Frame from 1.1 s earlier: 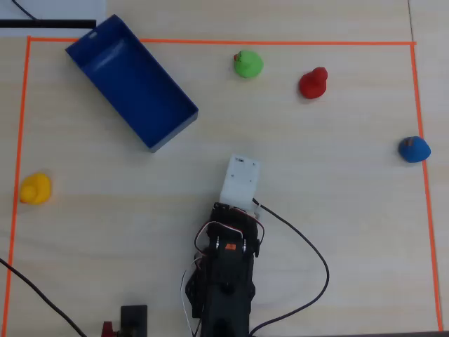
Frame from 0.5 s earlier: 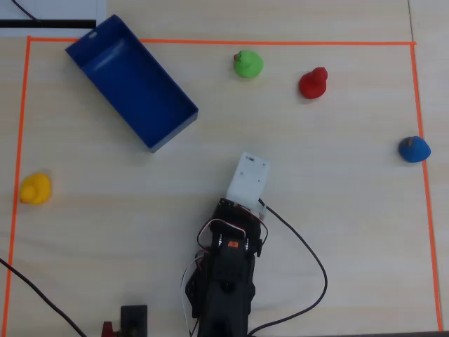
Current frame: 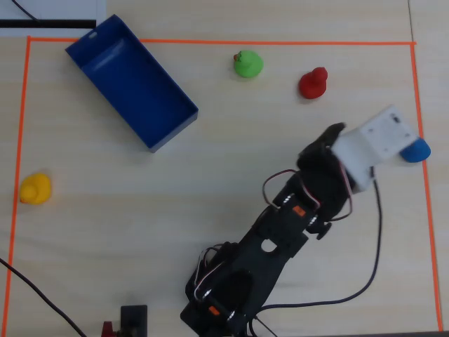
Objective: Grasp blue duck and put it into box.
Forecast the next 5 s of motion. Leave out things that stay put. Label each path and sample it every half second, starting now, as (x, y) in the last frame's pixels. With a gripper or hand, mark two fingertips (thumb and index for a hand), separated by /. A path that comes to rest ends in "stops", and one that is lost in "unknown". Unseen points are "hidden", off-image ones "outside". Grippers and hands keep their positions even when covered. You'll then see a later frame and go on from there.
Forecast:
human hand: outside outside outside outside outside (22, 225)/(11, 211) (23, 212)/(13, 199) (28, 211)/(18, 198) (33, 210)/(23, 197) outside outside
gripper: (359, 139)/(353, 131) outside outside outside/(443, 138) (448, 167)/(435, 135) (435, 168)/(421, 138) (431, 157)/(416, 129) (433, 151)/(417, 123) (433, 151)/(418, 127) (428, 151)/(426, 148) (411, 113)/(410, 109)

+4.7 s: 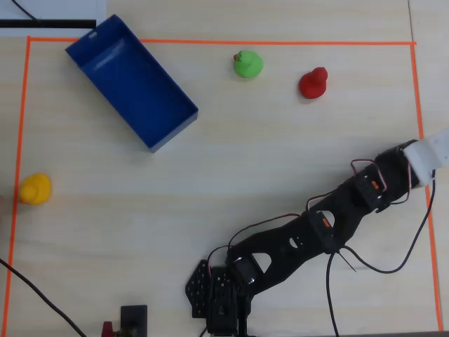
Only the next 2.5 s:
gripper: (430, 152)/(428, 149) (352, 94)/(351, 90) (193, 75)/(190, 72) (158, 90)/(150, 81) (180, 94)/(175, 91) (219, 170)/(218, 170)

